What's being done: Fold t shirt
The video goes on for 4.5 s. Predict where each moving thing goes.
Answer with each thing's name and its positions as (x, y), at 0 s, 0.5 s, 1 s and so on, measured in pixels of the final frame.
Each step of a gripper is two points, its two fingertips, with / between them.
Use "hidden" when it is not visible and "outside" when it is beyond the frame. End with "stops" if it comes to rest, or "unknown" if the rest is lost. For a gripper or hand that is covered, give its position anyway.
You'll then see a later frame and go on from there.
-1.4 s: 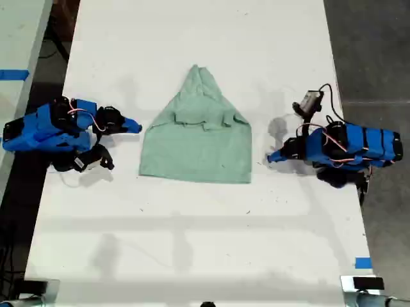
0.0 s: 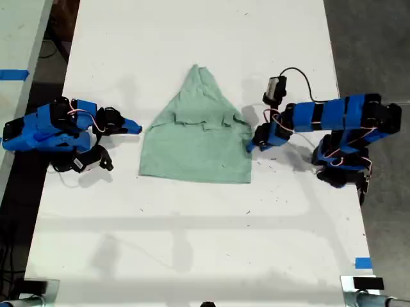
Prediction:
robot's right gripper: (257, 146)/(265, 147) (248, 147)/(256, 147) (254, 141)/(256, 142) (214, 149)/(216, 149) (211, 143)/(223, 141) (265, 146)/(267, 146) (270, 152)/(271, 152) (272, 153)/(274, 153) stops

